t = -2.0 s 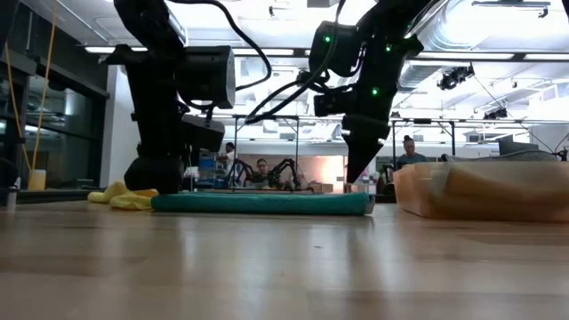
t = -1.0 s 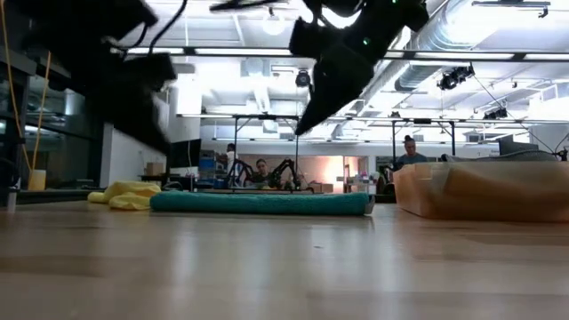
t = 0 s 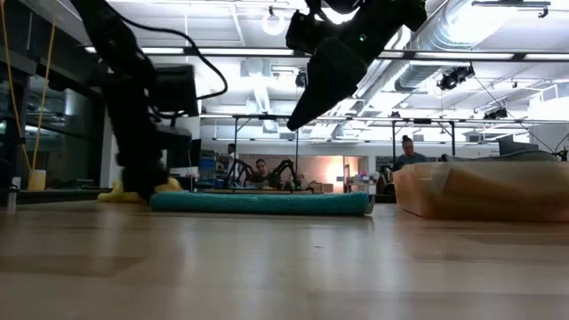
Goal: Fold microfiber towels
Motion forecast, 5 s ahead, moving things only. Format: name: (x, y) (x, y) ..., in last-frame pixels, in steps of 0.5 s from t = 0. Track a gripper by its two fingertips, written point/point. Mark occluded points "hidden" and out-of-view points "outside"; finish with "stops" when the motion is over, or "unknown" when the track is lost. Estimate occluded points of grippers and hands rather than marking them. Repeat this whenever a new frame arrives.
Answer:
teal microfiber towel: (261, 203) (261, 203) (261, 203) (250, 203) (212, 203) (206, 204) (207, 204) (232, 204) (273, 200) (280, 193) (277, 187)
yellow microfiber towel: (140, 192) (155, 187) (156, 194) stops
robot's left gripper: (147, 201)/(147, 201) (180, 173)/(180, 173) (200, 160)/(200, 160) (172, 210)/(172, 210) (129, 211)/(129, 211) (128, 210)/(128, 210) (130, 209)/(130, 209) (140, 206)/(140, 206) (164, 172)/(164, 172) (164, 216)/(164, 217) (187, 214)/(187, 214)
robot's right gripper: (290, 126)/(290, 127) (304, 124)/(301, 124) (337, 130)/(343, 131) (336, 134)/(343, 136) (311, 162)/(325, 168) (308, 205)/(325, 211) (300, 211)/(316, 216) (314, 213)/(315, 213) (355, 194)/(355, 194) (347, 169)/(347, 169) (315, 156)/(315, 156)

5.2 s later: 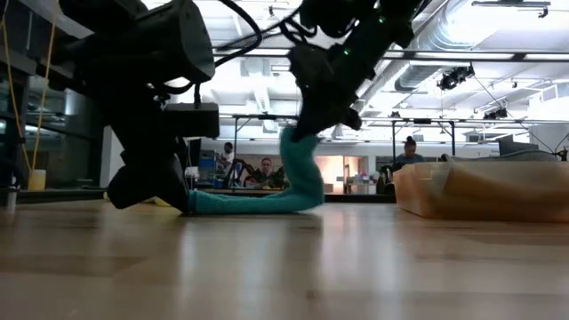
teal microfiber towel: (276, 185) (258, 178) (251, 186) (245, 192) (242, 194) (239, 196) (239, 196) (239, 200) stops
robot's left gripper: (188, 214)/(188, 214) (192, 214)/(192, 214) (194, 213)/(194, 213) (194, 213)/(194, 213) (191, 212)/(191, 212) (175, 135)/(175, 135) (235, 157)/(235, 157) (220, 198)/(220, 198) stops
robot's right gripper: (295, 142)/(295, 142) (255, 128)/(255, 128) (231, 143)/(231, 143) (218, 155)/(218, 155) (212, 145)/(223, 159) (245, 144)/(258, 150) (254, 175)/(263, 175) (274, 193)/(281, 190) (306, 161)/(313, 159) (334, 168)/(341, 163) (319, 122)/(330, 135)

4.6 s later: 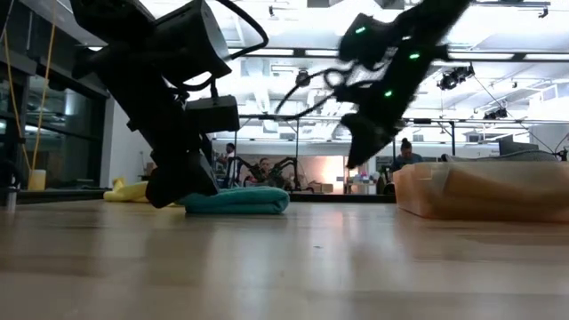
teal microfiber towel: (235, 201) (235, 201) (235, 200) (234, 200) (238, 199) (312, 180) (383, 161) (423, 158) (452, 162) (468, 162) (484, 163)
translucent orange plastic bin: (487, 190) (487, 190) (487, 190) (487, 190) (487, 190) (487, 190) (487, 190) (493, 190) (500, 190) stops
robot's left gripper: (218, 199)/(218, 199) (221, 198)/(221, 198) (222, 199)/(222, 199) (223, 198)/(223, 198) (218, 191)/(218, 191) (215, 71)/(215, 71) (210, 50)/(210, 50) stops
robot's right gripper: (347, 168)/(354, 164) (311, 135)/(322, 148) (278, 185)/(292, 198) (259, 194)/(274, 208) (268, 206)/(273, 210) (337, 172)/(338, 172) (401, 136)/(401, 136) (451, 137)/(451, 137) (489, 160)/(490, 160) (510, 151)/(511, 151) (518, 170)/(524, 166)

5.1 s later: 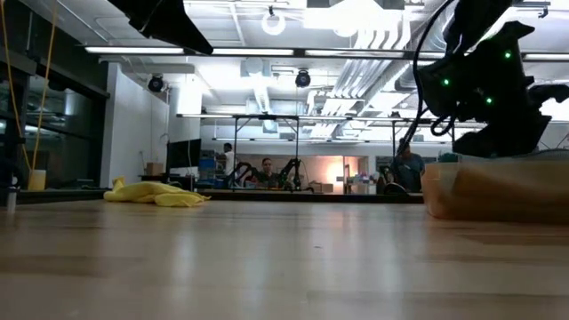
yellow microfiber towel: (156, 194) (156, 194) (156, 194) (156, 194) (156, 194) (156, 194) (156, 194) (156, 194) (156, 194) (157, 194) (171, 188)
robot's left gripper: (212, 53)/(212, 53) (212, 53)/(212, 53) (212, 53)/(212, 53) (212, 53)/(212, 53) (212, 54)/(212, 54) (212, 54)/(212, 54) (207, 112)/(208, 114) (185, 198)/(189, 207) (179, 206)/(186, 212) (183, 212)/(184, 212) (222, 178)/(222, 178)
robot's right gripper: (518, 168)/(527, 161) (477, 137)/(490, 129) (495, 171)/(505, 168) (487, 171)/(495, 169) (396, 112)/(402, 114) (337, 39)/(337, 45) (336, 43)/(337, 48) (337, 50)/(338, 55) stops

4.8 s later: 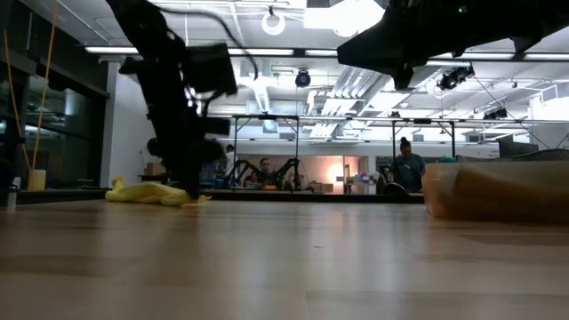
yellow microfiber towel: (157, 194) (191, 178) (224, 163) (217, 167) (199, 175) (200, 175) (200, 176) (220, 164) (271, 132) (286, 130) (223, 146)
robot's left gripper: (192, 201)/(192, 201) (262, 128)/(263, 128) (244, 21)/(244, 21) (185, 68)/(185, 68) (184, 74)/(184, 74) (184, 74)/(184, 74) (184, 74)/(184, 74) (196, 58)/(196, 58) (191, 31)/(191, 31) (200, 59)/(200, 59) (207, 58)/(207, 58)
robot's right gripper: (337, 51)/(338, 56) (338, 53)/(338, 58) (339, 59)/(340, 64) (343, 74)/(343, 80) (329, 182)/(324, 179) (334, 223)/(321, 210) (331, 230)/(324, 225) (345, 183)/(345, 183) (356, 28)/(356, 28) (356, 44)/(356, 44) (360, 65)/(360, 65)

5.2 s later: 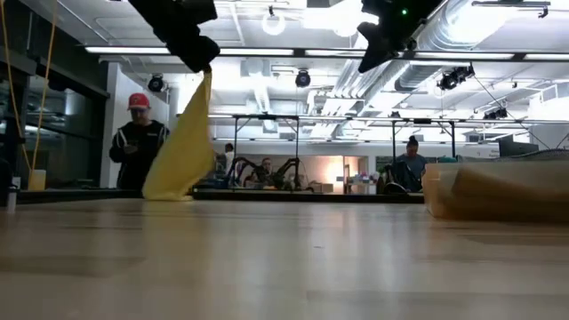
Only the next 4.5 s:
yellow microfiber towel: (183, 153) (248, 137) (270, 151) (276, 164) (276, 164) (276, 164) (276, 164) (274, 153) (272, 140) (275, 124)
robot's left gripper: (209, 68)/(209, 68) (241, 25)/(241, 25) (255, 60)/(255, 60) (254, 65)/(254, 65) (255, 65)/(255, 65) (255, 66)/(255, 66) (255, 65)/(255, 65) (253, 67)/(253, 67) (225, 45)/(225, 45) (215, 48)/(215, 48)
robot's right gripper: (359, 71)/(359, 71) (346, 59)/(346, 59) (325, 101)/(326, 103) (269, 180)/(282, 171) (271, 178)/(286, 173) (260, 179)/(273, 175) (262, 194)/(276, 190) (283, 191)/(292, 186) (313, 153)/(313, 153) (338, 84)/(338, 84)

